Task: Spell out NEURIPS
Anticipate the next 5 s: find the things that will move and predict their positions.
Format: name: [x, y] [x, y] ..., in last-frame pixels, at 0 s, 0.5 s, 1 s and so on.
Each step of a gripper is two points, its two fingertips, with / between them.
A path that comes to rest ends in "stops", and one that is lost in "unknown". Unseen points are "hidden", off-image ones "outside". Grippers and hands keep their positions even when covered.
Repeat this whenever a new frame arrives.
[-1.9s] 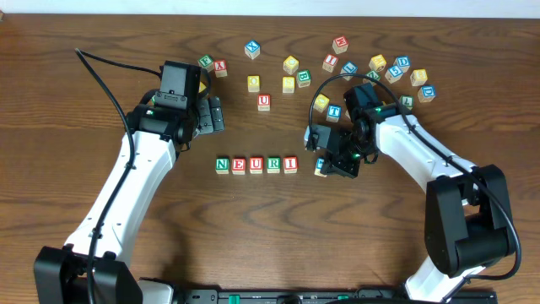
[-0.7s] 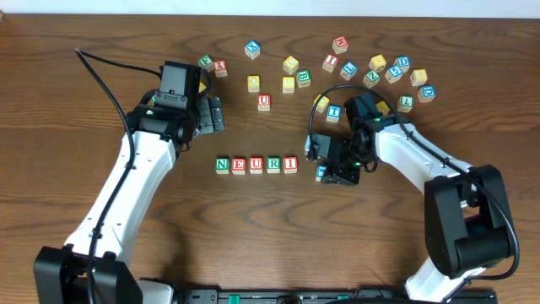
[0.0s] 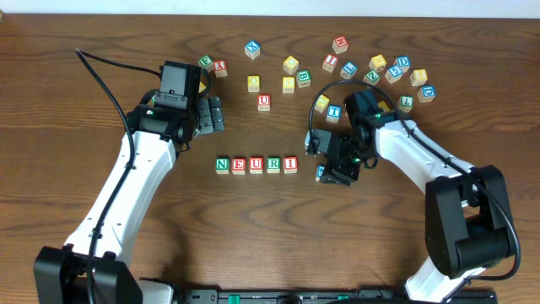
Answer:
robot's right gripper: [323, 182]/[328, 161] [324, 154]/[329, 143] [341, 134]/[341, 134] [326, 173]/[326, 173] [323, 185]/[323, 185] [330, 191]/[330, 191] [329, 187]/[329, 187] [328, 188]/[328, 188] [328, 186]/[328, 186] [329, 189]/[329, 189] [329, 180]/[329, 180]

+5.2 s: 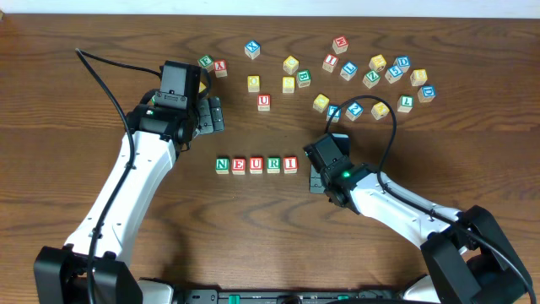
blue P letter block: hidden hidden [319, 164] [317, 162] [316, 161] [316, 161] [316, 161] [315, 161] [314, 160] [312, 160] [307, 168]
robot's right gripper: [327, 176]/[327, 176] [329, 170]/[329, 170] [332, 164]/[332, 164] [330, 160]/[330, 160] [327, 155]/[327, 155] [339, 167]/[339, 167] [331, 168]/[331, 168] [329, 169]/[329, 169] [323, 167]/[323, 167] [323, 157]/[323, 157] [316, 148]/[316, 148]

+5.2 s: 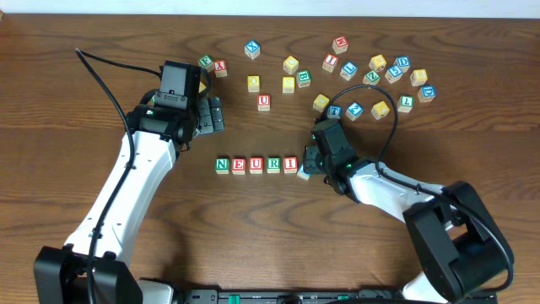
robot's right gripper: [314, 152]/[314, 152] [313, 147]/[313, 147] [330, 158]/[330, 158] [309, 183]/[309, 183] [302, 193]/[302, 193] [302, 192]/[302, 192] [304, 188]/[304, 188] [306, 185]/[306, 185] [306, 182]/[306, 182] stops

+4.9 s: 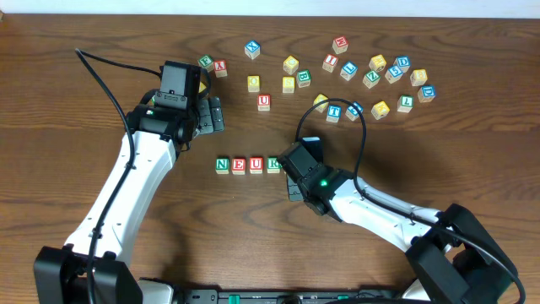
robot's right gripper: [305, 179]/[305, 179] [306, 178]/[306, 178] [307, 178]/[307, 178] [307, 178]/[307, 178] [308, 177]/[308, 177] [311, 185]/[311, 185] [317, 177]/[317, 177] [328, 104]/[333, 105] [325, 75]/[338, 76] [296, 58]/[321, 56] [288, 55]/[318, 51]

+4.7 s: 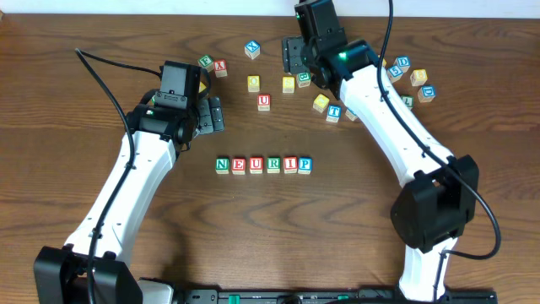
robot's right gripper: [288, 50]/[318, 47] [285, 54]/[316, 50] [274, 63]/[303, 59] [264, 79]/[291, 76] [268, 75]/[295, 72] [270, 76]/[296, 74] [273, 82]/[299, 80] [275, 82]/[301, 81] [275, 85]/[300, 84] stops

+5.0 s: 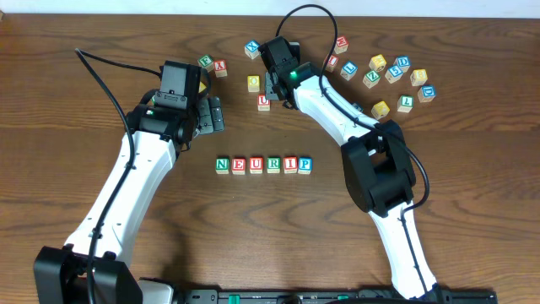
robot's right gripper: [275, 85]/[297, 85] [275, 82]/[294, 82] [277, 87]/[295, 87] [279, 82]/[294, 82] [286, 79]/[301, 79] [290, 81]/[297, 82] [291, 83]/[298, 83] [292, 82]/[299, 82] [293, 72]/[301, 72] [296, 72]/[304, 72] [296, 66]/[305, 66]

